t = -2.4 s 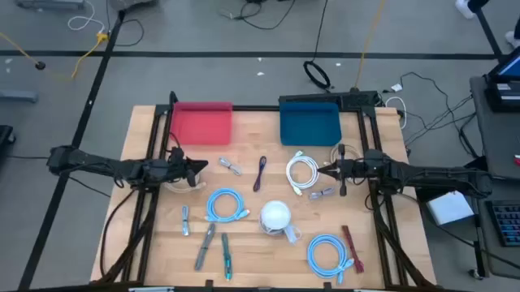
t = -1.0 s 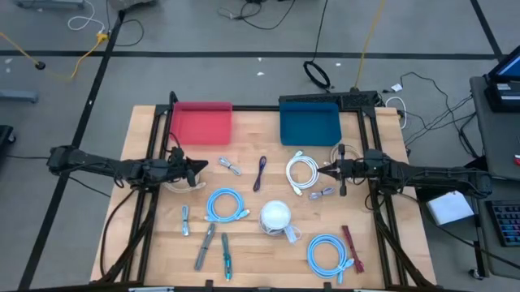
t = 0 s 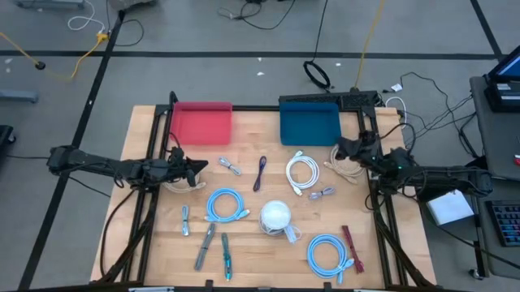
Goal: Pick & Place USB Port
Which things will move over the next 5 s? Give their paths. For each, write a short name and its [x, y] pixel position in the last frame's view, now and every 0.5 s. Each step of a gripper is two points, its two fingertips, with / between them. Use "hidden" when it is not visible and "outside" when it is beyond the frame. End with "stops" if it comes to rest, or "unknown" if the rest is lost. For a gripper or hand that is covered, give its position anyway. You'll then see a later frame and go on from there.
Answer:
robot's left gripper: [209, 162]/[209, 163] [208, 161]/[209, 162] [181, 123]/[180, 123] [157, 104]/[156, 105] [190, 119]/[191, 120] [209, 144]/[209, 145] [209, 133]/[211, 134] [201, 167]/[203, 172] [235, 166]/[234, 177] [233, 160]/[232, 171] [229, 155]/[228, 164]
robot's right gripper: [332, 140]/[332, 140] [347, 122]/[347, 122] [349, 121]/[349, 121] [350, 120]/[350, 120] [350, 119]/[350, 119] [334, 125]/[334, 120] [298, 161]/[302, 146] [279, 172]/[281, 159] [277, 168]/[279, 155] stops

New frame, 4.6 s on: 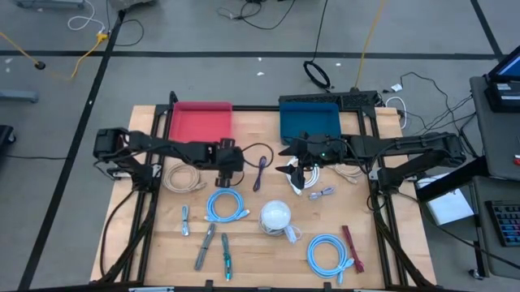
small grey USB cable: hidden [230, 166] [230, 166] [233, 160] [234, 131] [221, 120] [224, 124] [227, 127] stops
robot's left gripper: [237, 157]/[235, 168] [229, 155]/[228, 164] [227, 164]/[227, 173] [229, 172]/[229, 173] [229, 129]/[229, 129] [223, 127]/[223, 127] [223, 129]/[226, 129] [216, 123]/[221, 124] [210, 124]/[213, 126] [204, 134]/[209, 137] [207, 135]/[212, 138]
robot's right gripper: [276, 168]/[279, 155] [276, 168]/[279, 155] [276, 168]/[279, 155] [276, 168]/[279, 155] [275, 167]/[278, 154] [274, 167]/[277, 154] [274, 167]/[278, 155] [274, 167]/[278, 155] [287, 171]/[291, 159] [314, 170]/[322, 161] [310, 176]/[320, 172]

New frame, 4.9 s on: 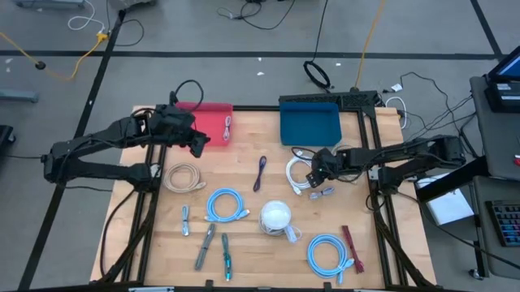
white coiled cable: [302, 172] [302, 172] [301, 172] [291, 179] [298, 154] [306, 129] [308, 116] [307, 113] [304, 113] [300, 121] [295, 128]
robot's left gripper: [207, 135]/[211, 138] [208, 136]/[212, 140] [208, 136]/[213, 140] [209, 136]/[213, 140] [209, 136]/[213, 140] [210, 139]/[214, 143] [210, 142]/[214, 146] stops
robot's right gripper: [313, 177]/[323, 172] [311, 176]/[320, 173] [311, 174]/[316, 173] [301, 176]/[302, 176] [288, 158]/[289, 157] [320, 111]/[322, 111] [324, 121]/[325, 121] [319, 116]/[320, 116] [314, 114]/[316, 114] [310, 121]/[311, 121] [304, 120]/[312, 119]

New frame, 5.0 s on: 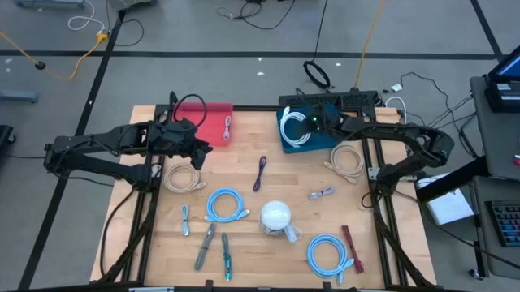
small lavender USB cable: [322, 193] [322, 193] [322, 193] [322, 193] [322, 193] [322, 193] [321, 192] [311, 181] [277, 144] [263, 136] [249, 129]
robot's left gripper: [209, 144]/[213, 148] [210, 144]/[213, 148] [212, 159]/[216, 162] [238, 182]/[240, 186] [238, 179]/[239, 183] [235, 182]/[237, 185] [236, 181]/[237, 185] [237, 178]/[239, 181] [246, 134]/[248, 137] [259, 125]/[258, 129] [259, 128]/[259, 129]
robot's right gripper: [304, 120]/[312, 119] [305, 127]/[309, 125] [326, 156]/[330, 152] [324, 200]/[323, 195] [320, 204]/[318, 199] [322, 199]/[321, 192] [325, 193]/[324, 187] [322, 187]/[322, 186] [279, 142]/[279, 141] [255, 139]/[255, 139] [251, 138]/[251, 137]

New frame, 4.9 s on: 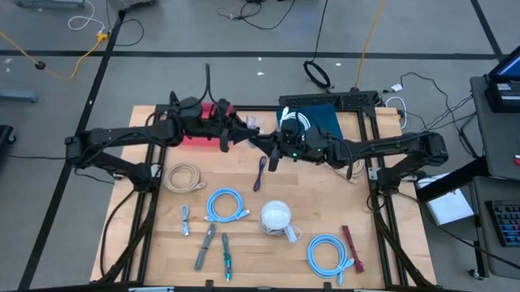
small lavender USB cable: [253, 129] [234, 128] [215, 127] [216, 130] [221, 133] [221, 133] [221, 133] [221, 133] [221, 133] hidden hidden
dark purple USB cable: [260, 174] [260, 174] [260, 174] [260, 174] [260, 174] [260, 174] [260, 174] [260, 174] [260, 174] [258, 169] [255, 161]
robot's left gripper: [259, 129]/[259, 131] [232, 106]/[233, 106] [214, 122]/[215, 122] [218, 123]/[219, 123] [215, 123]/[222, 123] [227, 124]/[230, 125] [232, 164]/[237, 165] [249, 172]/[256, 176] [255, 169]/[262, 172] [257, 173]/[265, 177] [257, 176]/[258, 176]
robot's right gripper: [251, 138]/[251, 138] [249, 154]/[249, 150] [249, 159]/[249, 152] [249, 160]/[249, 153] [249, 161]/[249, 153] [255, 173]/[255, 165] [278, 171]/[280, 163] [291, 177]/[292, 169] [332, 172]/[334, 164] [336, 178]/[338, 170] [333, 179]/[335, 171]

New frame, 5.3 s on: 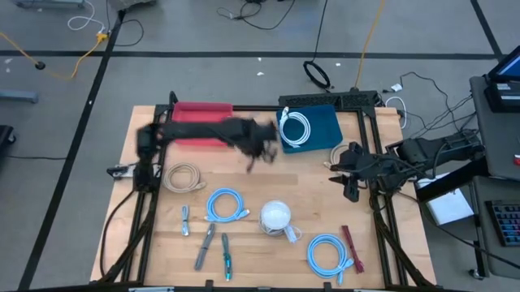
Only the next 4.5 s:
dark purple USB cable: [253, 157] [215, 116] [214, 128] [213, 125] [211, 127] [213, 131] stops
robot's left gripper: [255, 150]/[255, 150] [215, 111]/[216, 111] [216, 128]/[216, 128] [213, 124]/[214, 124] [211, 125]/[211, 125] [211, 127]/[217, 127] [219, 108]/[224, 108] [222, 154]/[226, 158] [220, 172]/[223, 177] [220, 171]/[223, 177]
robot's right gripper: [329, 179]/[330, 171] [321, 182]/[322, 174] [320, 186]/[322, 178] [320, 186]/[322, 178] [319, 186]/[320, 178] [319, 186]/[320, 178] [322, 163]/[326, 156] [330, 157]/[335, 150] [341, 182]/[345, 177] [335, 180]/[340, 175]

